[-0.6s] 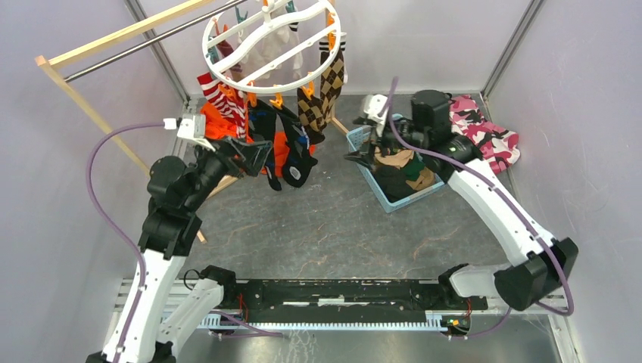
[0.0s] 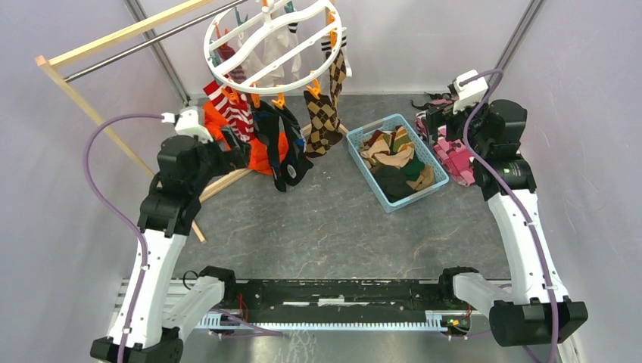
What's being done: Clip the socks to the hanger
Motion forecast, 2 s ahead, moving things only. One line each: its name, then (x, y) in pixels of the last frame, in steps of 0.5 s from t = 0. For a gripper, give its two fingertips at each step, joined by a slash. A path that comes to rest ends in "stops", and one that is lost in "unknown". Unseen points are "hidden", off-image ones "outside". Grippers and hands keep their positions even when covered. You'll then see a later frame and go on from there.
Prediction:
robot's left gripper: (218, 151)/(247, 145) (196, 148)/(219, 135) (183, 131)/(209, 119) stops
robot's right gripper: (424, 117)/(456, 103) (442, 103)/(478, 100) (444, 92)/(480, 89) stops

